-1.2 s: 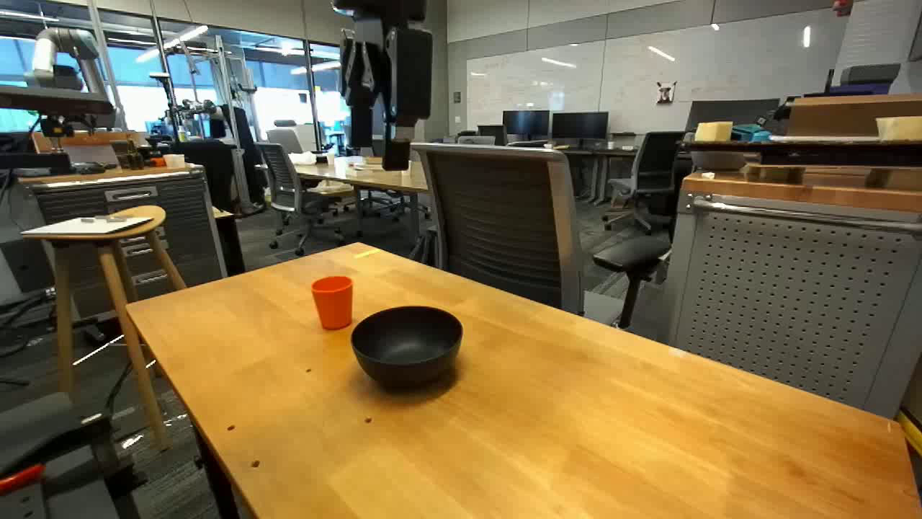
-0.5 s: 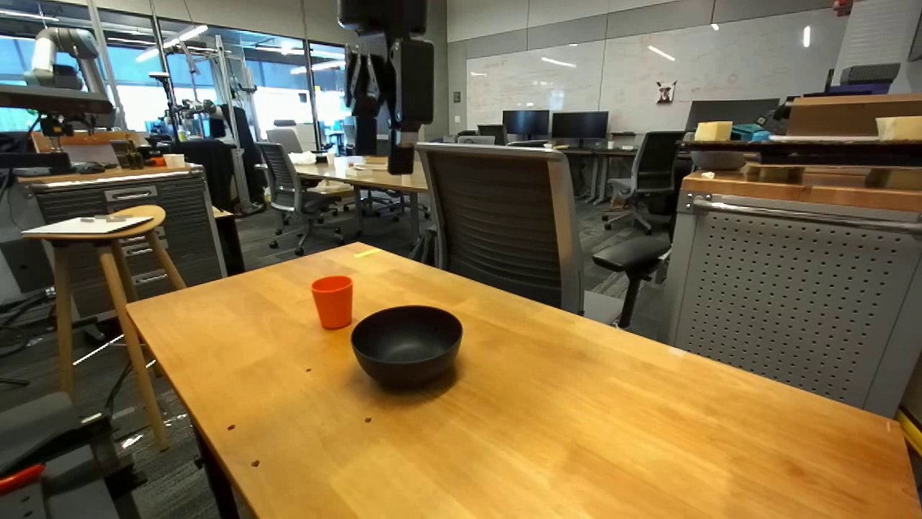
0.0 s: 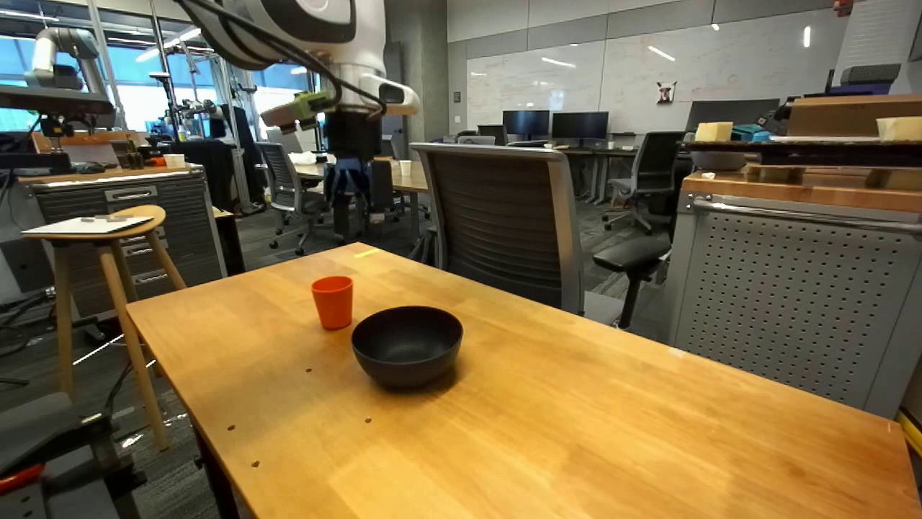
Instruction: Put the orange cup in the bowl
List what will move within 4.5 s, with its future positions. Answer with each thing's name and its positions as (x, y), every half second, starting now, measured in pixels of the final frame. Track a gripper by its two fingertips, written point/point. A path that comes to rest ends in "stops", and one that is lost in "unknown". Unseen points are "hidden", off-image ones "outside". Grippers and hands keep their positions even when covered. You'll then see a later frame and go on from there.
orange cup: (333, 303) (333, 303) (333, 303) (335, 308) (331, 296) (372, 303) (413, 311) (417, 321) (420, 331) (422, 337)
gripper: (374, 242)/(344, 236) (363, 286)/(334, 285) (374, 291)/(347, 290) (344, 320)/(334, 317) (341, 304)/(340, 304) (413, 266)/(412, 266) (420, 322)/(419, 321) (410, 338)/(409, 337) (426, 343)/(419, 333) (450, 235)/(428, 225)

